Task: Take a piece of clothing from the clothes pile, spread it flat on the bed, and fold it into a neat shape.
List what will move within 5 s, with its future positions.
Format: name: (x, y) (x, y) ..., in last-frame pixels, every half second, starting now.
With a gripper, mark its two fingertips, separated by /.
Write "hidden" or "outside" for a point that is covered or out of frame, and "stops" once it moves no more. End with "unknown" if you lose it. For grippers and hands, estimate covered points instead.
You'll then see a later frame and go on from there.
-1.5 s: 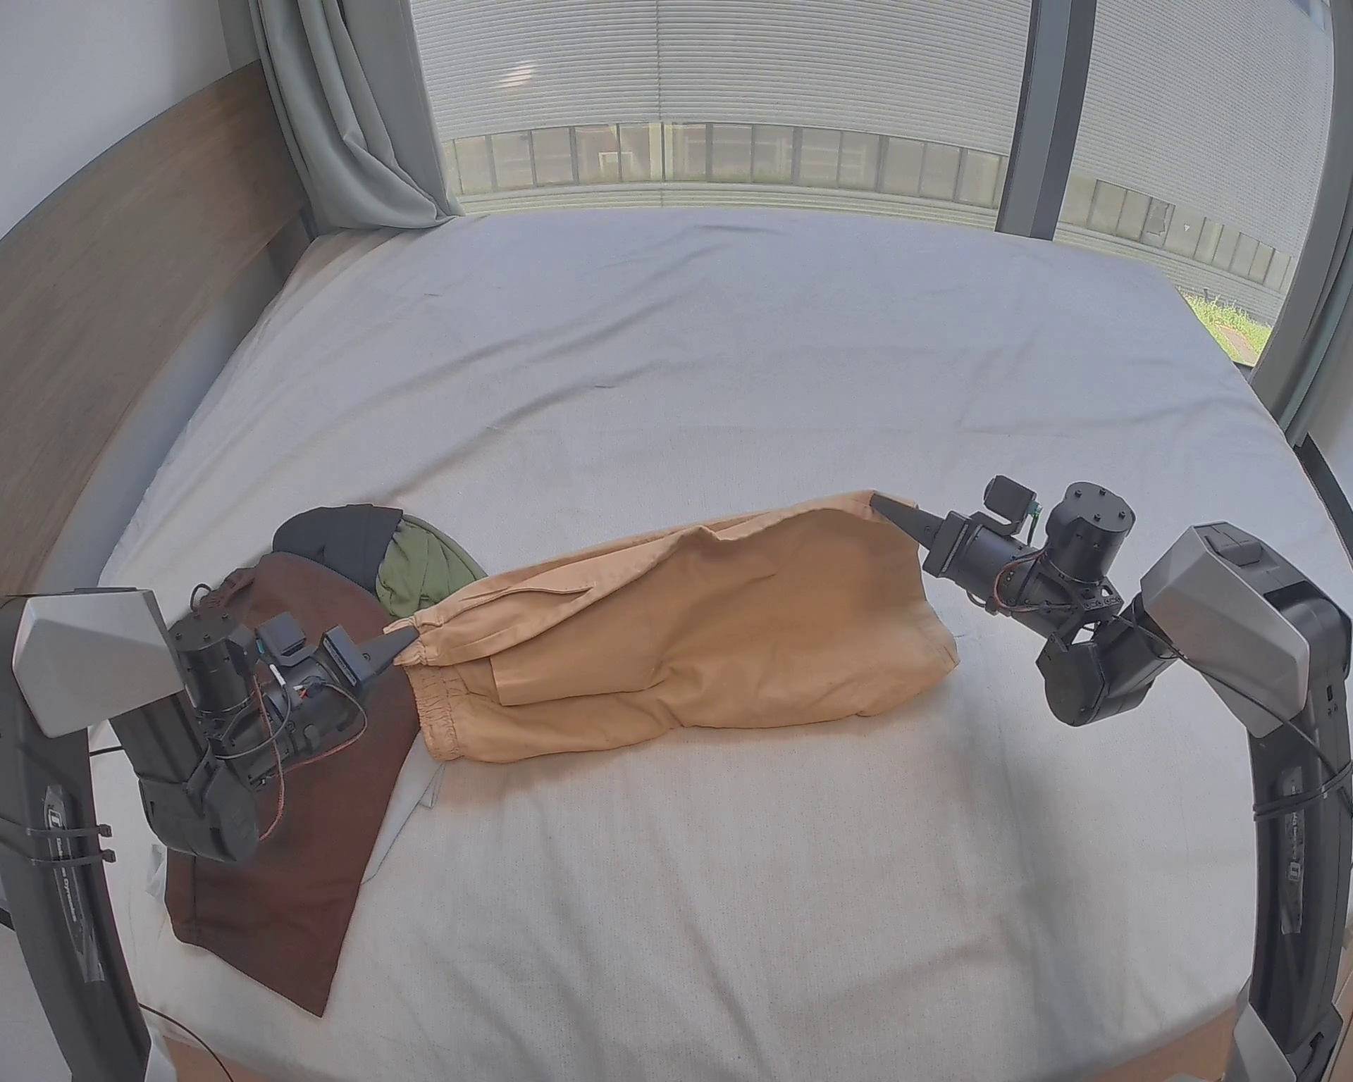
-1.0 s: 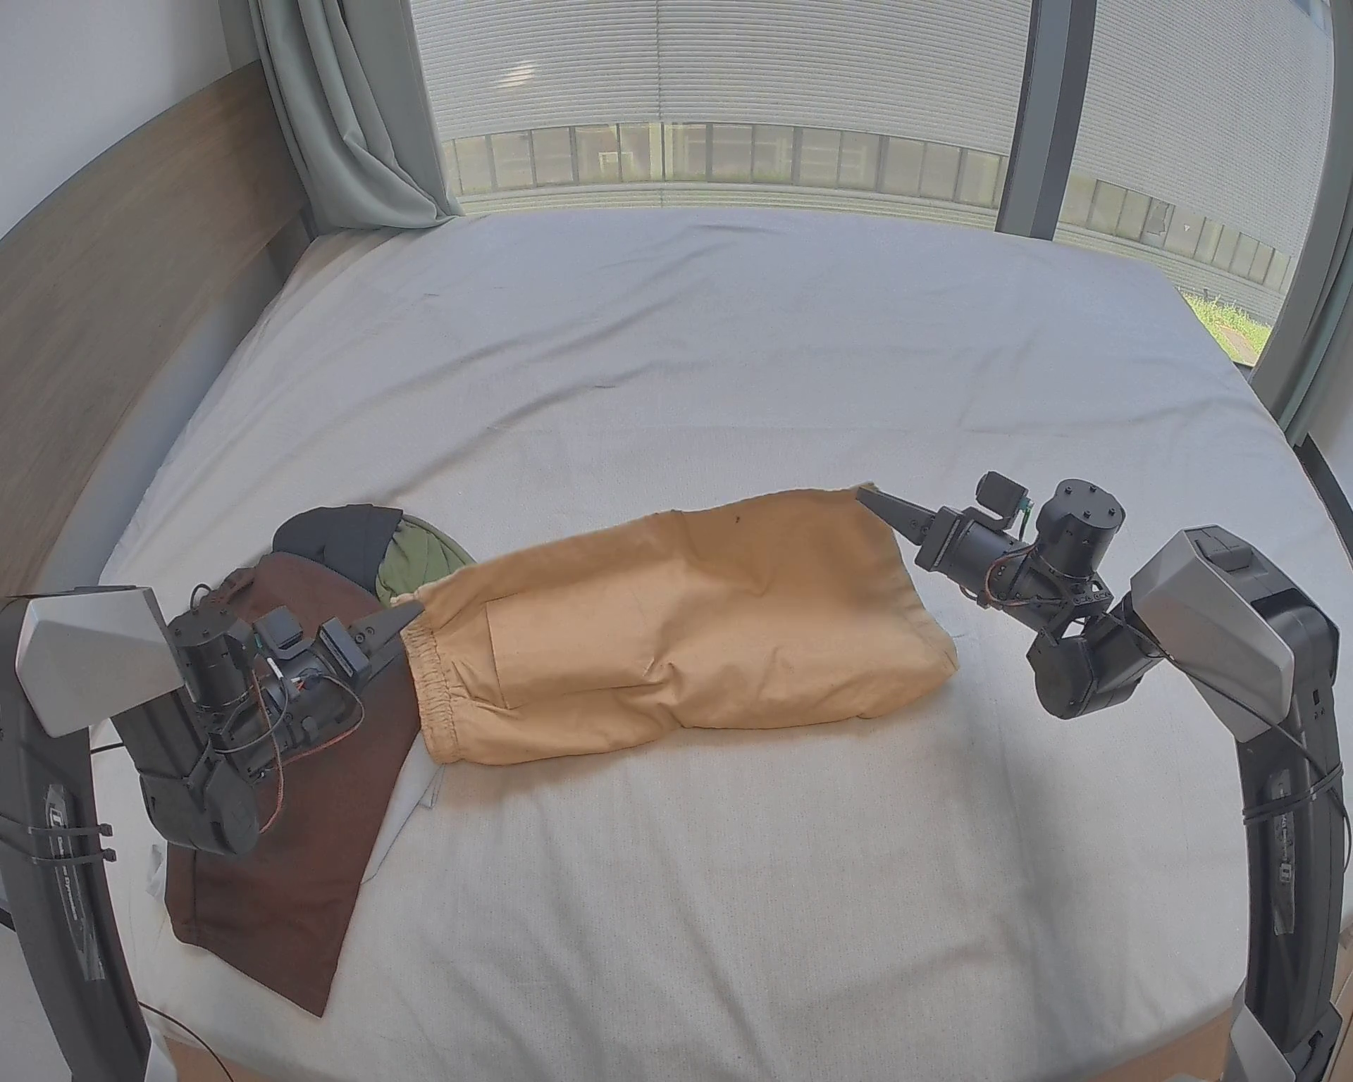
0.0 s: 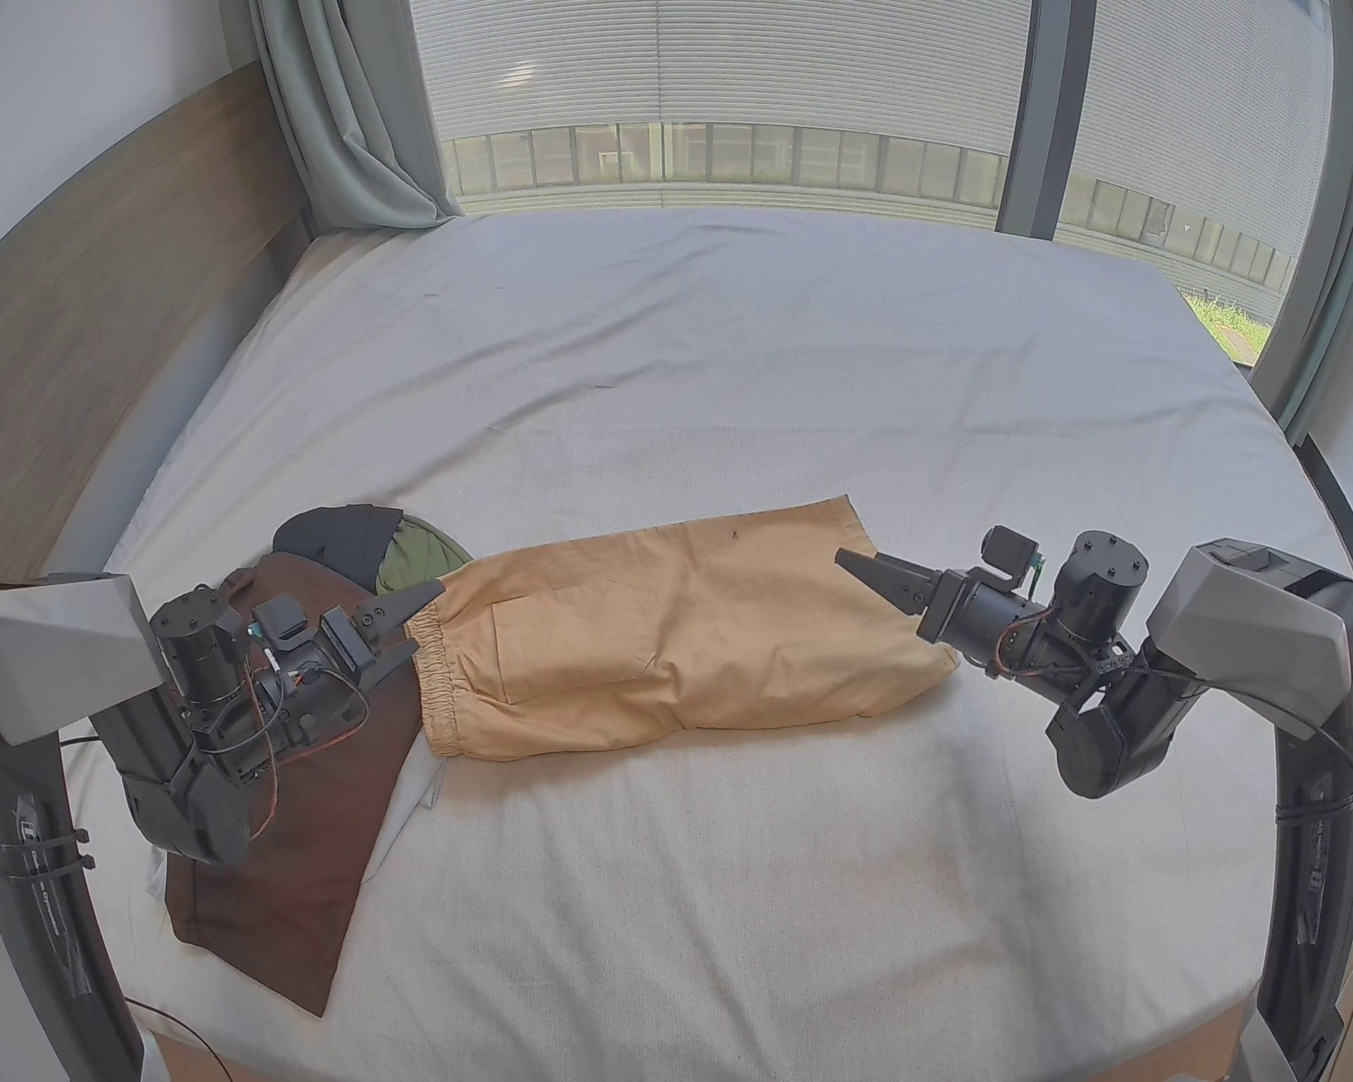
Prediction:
robot's left gripper: (417, 645)/(442, 592) (439, 680)/(469, 640) (453, 712)/(487, 676) (436, 723)/(471, 687) (433, 704)/(467, 665) (434, 678)/(467, 639) (432, 673)/(465, 635) (432, 673)/(466, 635) (433, 673)/(466, 635) (440, 679)/(474, 645) (446, 712)/(486, 714)
robot's right gripper: (842, 554)/(880, 557) (850, 619)/(894, 625) (844, 625)/(889, 631) (838, 647)/(884, 653) (836, 681)/(882, 686) (832, 715)/(879, 721) (816, 708)/(861, 717) (786, 682)/(834, 693) (781, 663)/(823, 677) (802, 680)/(805, 681) (815, 697)/(818, 698)

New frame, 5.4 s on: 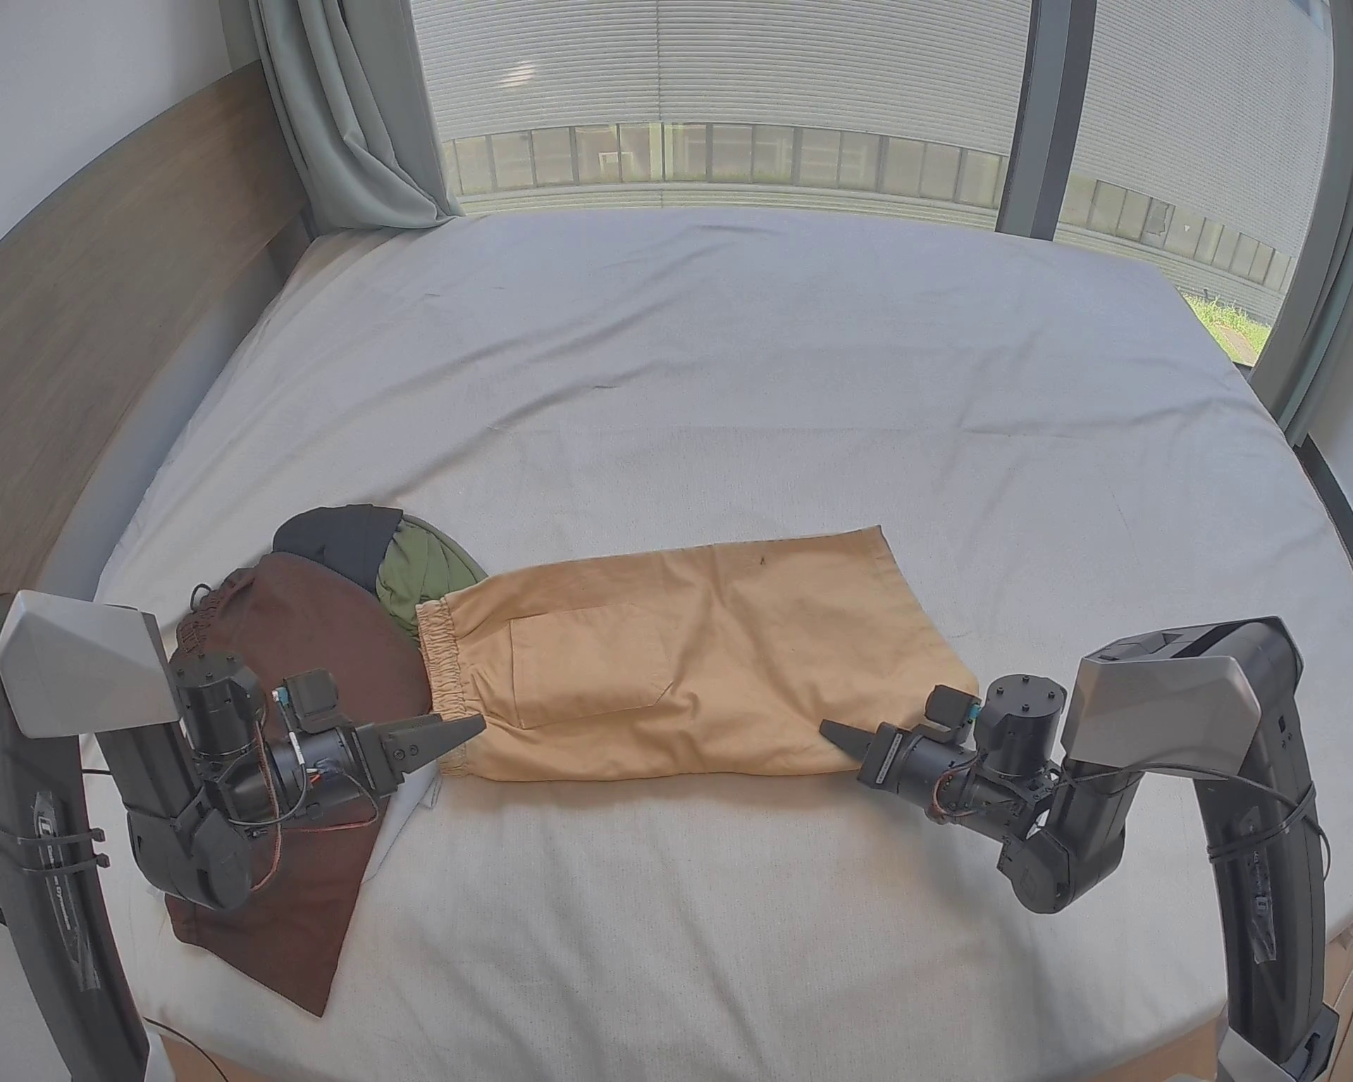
tan shorts: (698, 664) (723, 708) (741, 739) stops
robot's left gripper: (440, 721)/(482, 725) (439, 706)/(480, 709) (438, 707)/(478, 709) (437, 702)/(478, 706) (434, 692)/(474, 697) (434, 688)/(475, 694) (435, 688)/(476, 696) (436, 692)/(479, 703) (442, 697)/(482, 710) (448, 717)/(489, 727) (460, 746)/(502, 754)
robot's right gripper: (825, 723)/(828, 724) (850, 785)/(854, 786) (873, 822)/(877, 823) (864, 831)/(890, 831) (845, 886)/(908, 877) (856, 905)/(912, 885) (884, 840)/(939, 834) (884, 839)/(938, 836) (873, 810)/(931, 801) (872, 801)/(930, 791) (861, 817)/(919, 805)

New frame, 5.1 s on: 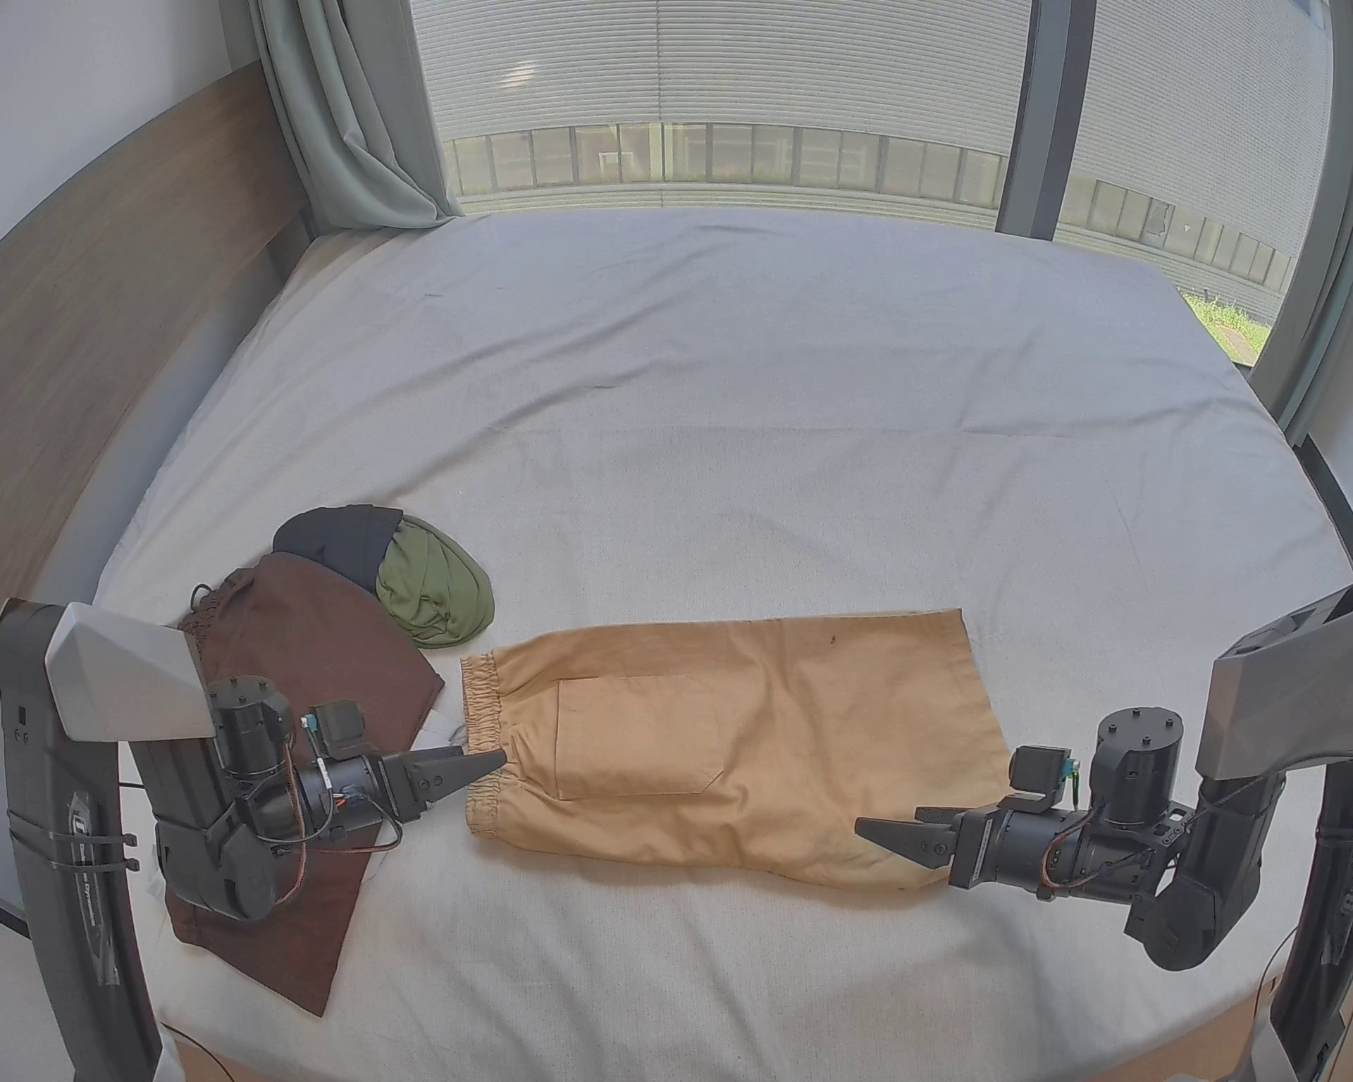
tan shorts: (744, 748) (744, 748) (744, 748) (744, 748) (744, 748) (743, 747) (734, 745) (709, 748) (689, 749) (672, 751) (662, 752)
robot's left gripper: (461, 752)/(503, 759) (471, 778)/(513, 783) (494, 792)/(534, 784) (505, 781)/(555, 757) (510, 780)/(562, 755) (526, 761)/(533, 757) (512, 746)/(517, 743) (478, 736)/(483, 733) (454, 728)/(458, 724) (426, 722)/(431, 719) (421, 724)/(426, 721)
robot's right gripper: (859, 820)/(918, 808) (856, 829)/(916, 817) (855, 829)/(915, 817) (857, 828)/(916, 816) (857, 825)/(916, 814) (857, 826)/(916, 816) (864, 817)/(924, 813) (862, 811)/(923, 807) (862, 788)/(921, 783) stops

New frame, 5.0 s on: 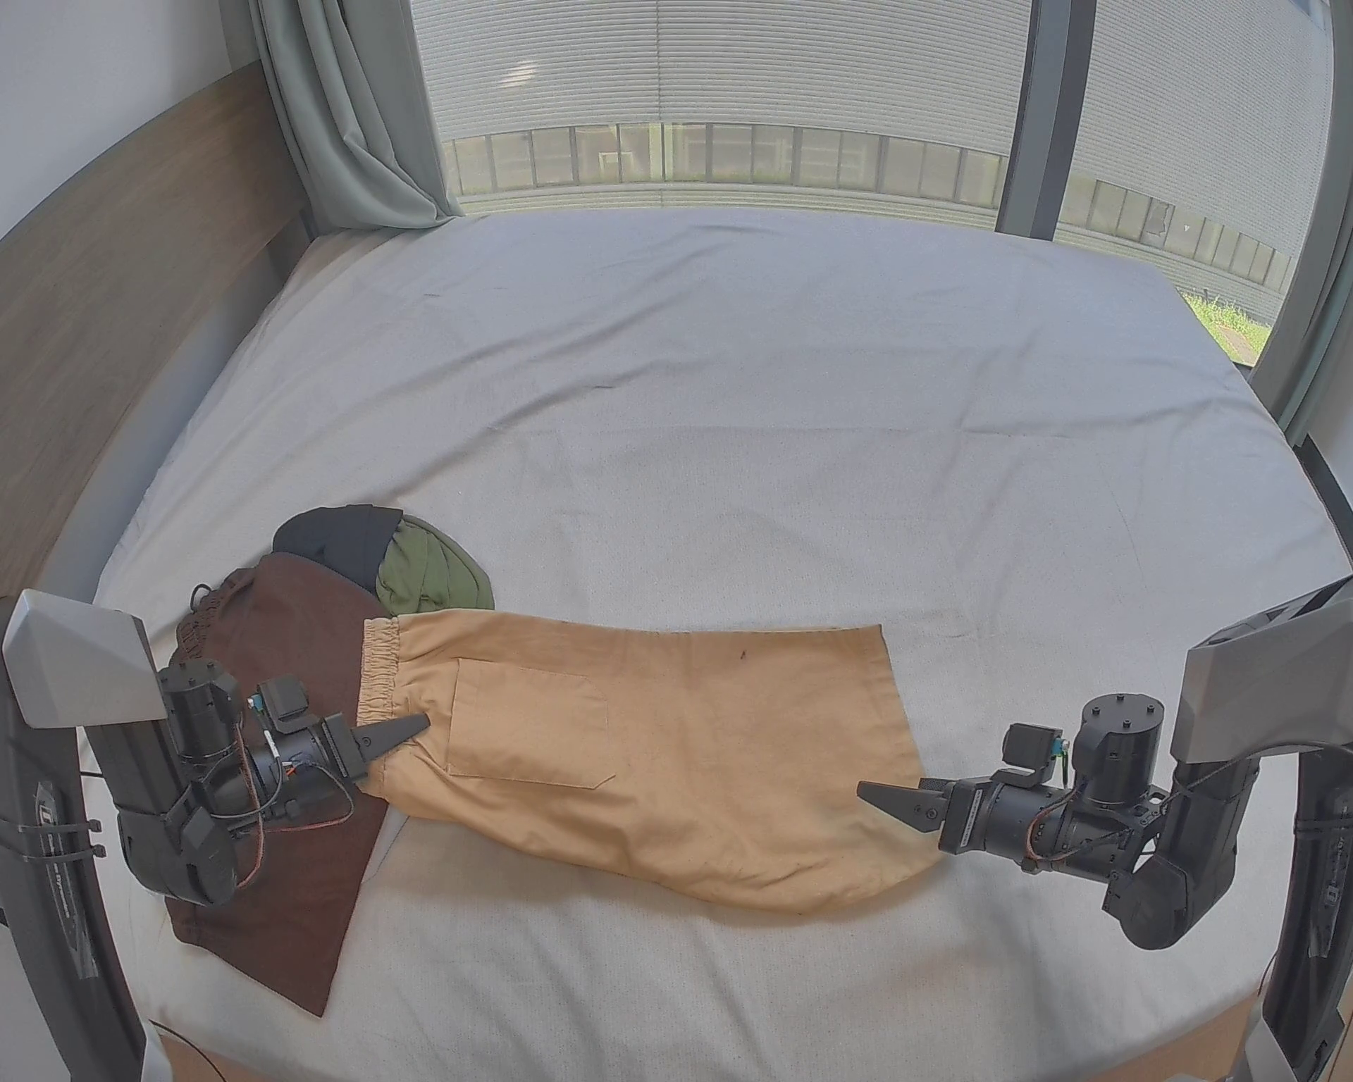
tan shorts: (662, 752) (668, 752) (681, 754) (694, 751) (715, 746) (738, 741) (754, 740) (771, 743) (785, 758) (789, 764) (793, 768)
robot's left gripper: (421, 724)/(426, 721) (442, 715)/(447, 713) (473, 717)/(479, 715) (514, 697)/(519, 694) (561, 686)/(566, 684) (620, 674)/(625, 671) (658, 672)/(663, 668) (713, 681)/(718, 677) (758, 707)/(764, 704) (794, 734)/(801, 731) (805, 755)/(812, 753)
robot's right gripper: (862, 783)/(922, 779) (864, 778)/(923, 773) (865, 774)/(925, 769) (866, 771)/(925, 766) (866, 768)/(925, 764) (868, 760)/(927, 755) (869, 745)/(928, 741) (872, 719)/(930, 717) (875, 698)/(933, 698) stops

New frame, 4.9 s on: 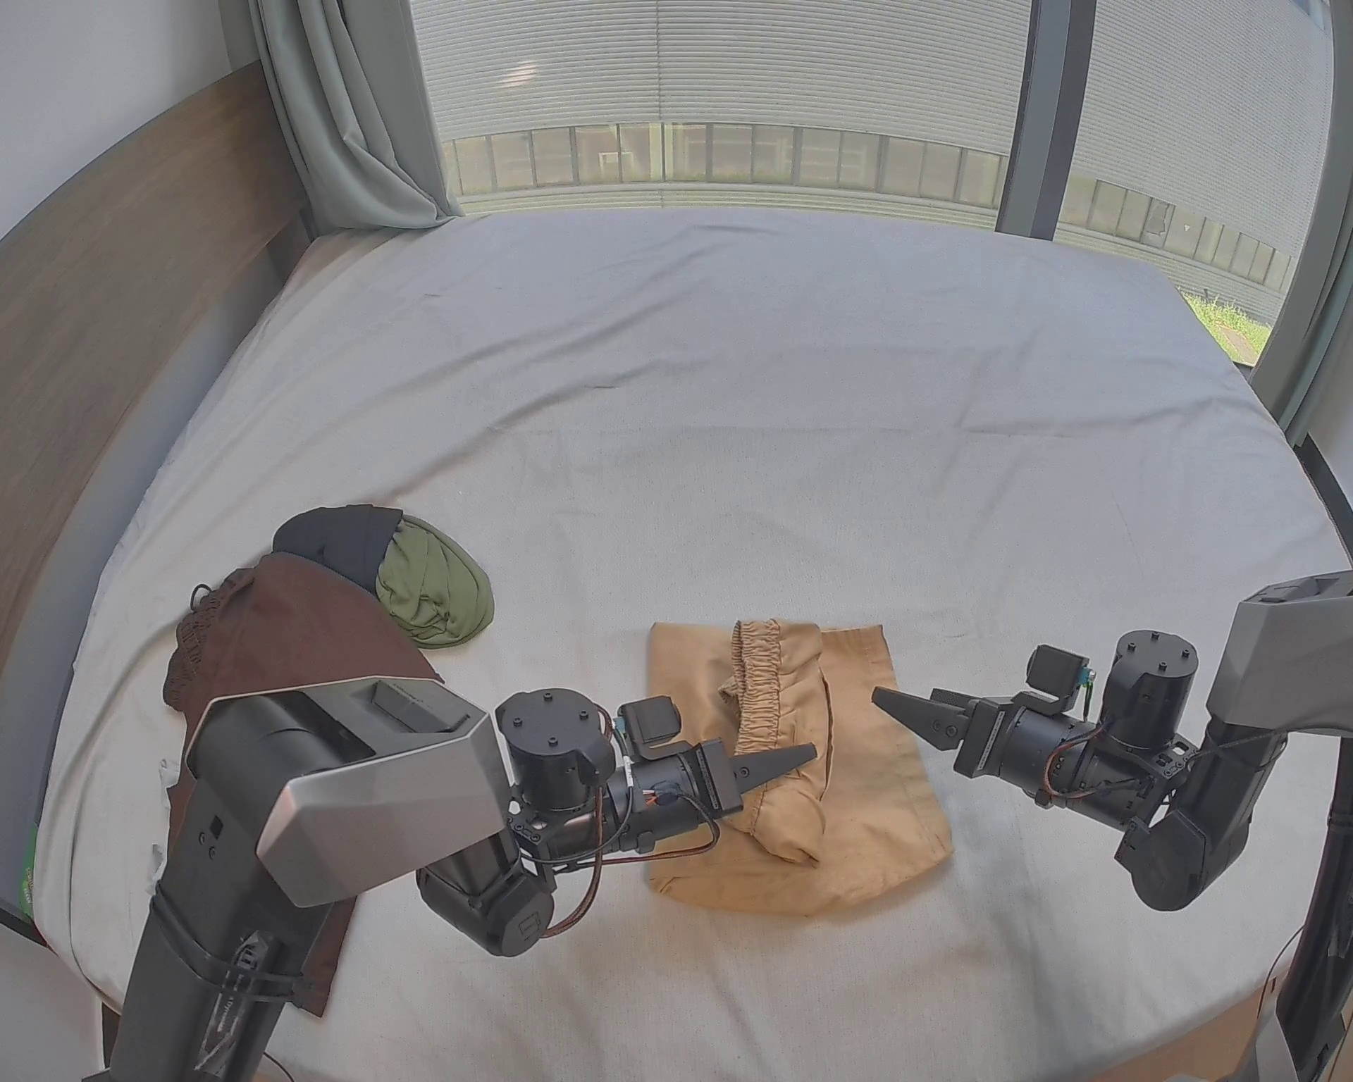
robot's left gripper: (805, 755)/(811, 752) (792, 761)/(826, 747) (767, 736)/(814, 713) (701, 694)/(752, 677) (642, 684)/(700, 689) (600, 685)/(660, 696) (571, 678)/(634, 696) (555, 669)/(619, 686) stops
robot's right gripper: (878, 690)/(935, 690) (879, 686)/(935, 687) (875, 692)/(931, 691) (844, 753)/(904, 747) (826, 829)/(888, 817) (831, 833)/(895, 818) (870, 725)/(929, 720) (879, 724)/(938, 721) (858, 737)/(918, 733) (903, 711)/(907, 711) (928, 705)/(932, 705)

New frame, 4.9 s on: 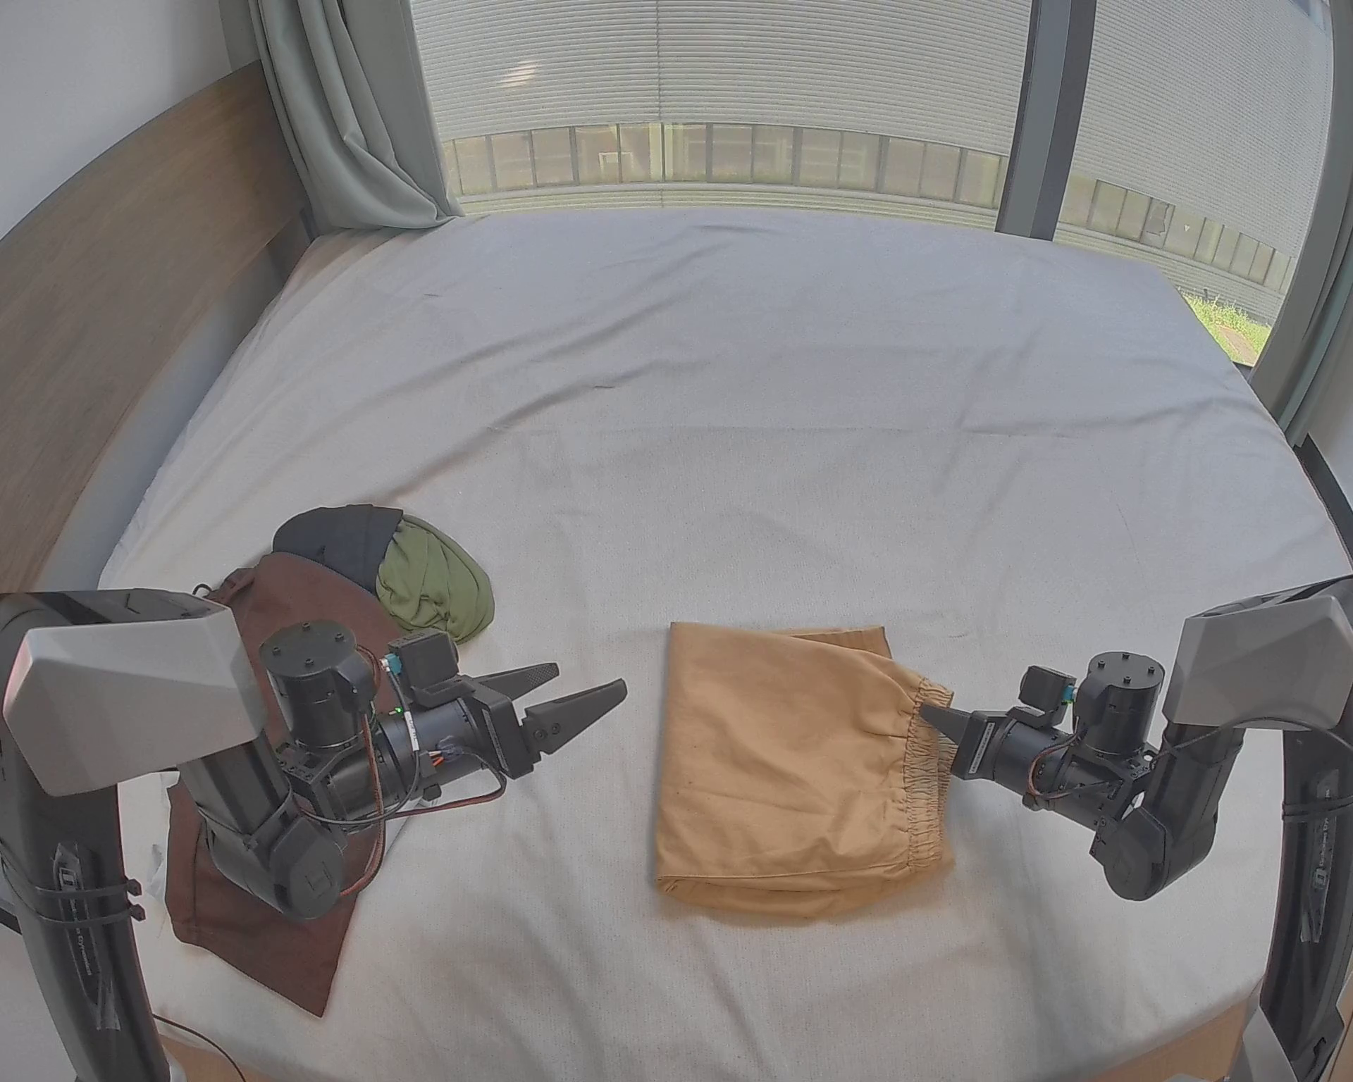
tan shorts: (799, 771) (799, 771) (799, 771) (799, 771) (799, 771) (799, 771) (800, 771) (799, 771) (793, 769) (787, 760) (781, 745)
robot's left gripper: (556, 671)/(621, 691) (557, 673)/(622, 694) (557, 672)/(623, 693) (556, 672)/(622, 696) (556, 672)/(622, 696) (556, 672)/(622, 696) (555, 673)/(621, 698) (530, 686)/(601, 749) (483, 672)/(553, 753) (439, 673)/(511, 747) (437, 668)/(509, 738)
robot's right gripper: (926, 704)/(929, 704) (925, 716)/(932, 716) (899, 762)/(960, 748) (900, 817)/(962, 798) (884, 832)/(944, 822) (847, 835)/(906, 830) (843, 833)/(895, 830) (863, 833)/(877, 832) (853, 824)/(866, 823) (839, 790)/(853, 788) (833, 755)/(845, 752)

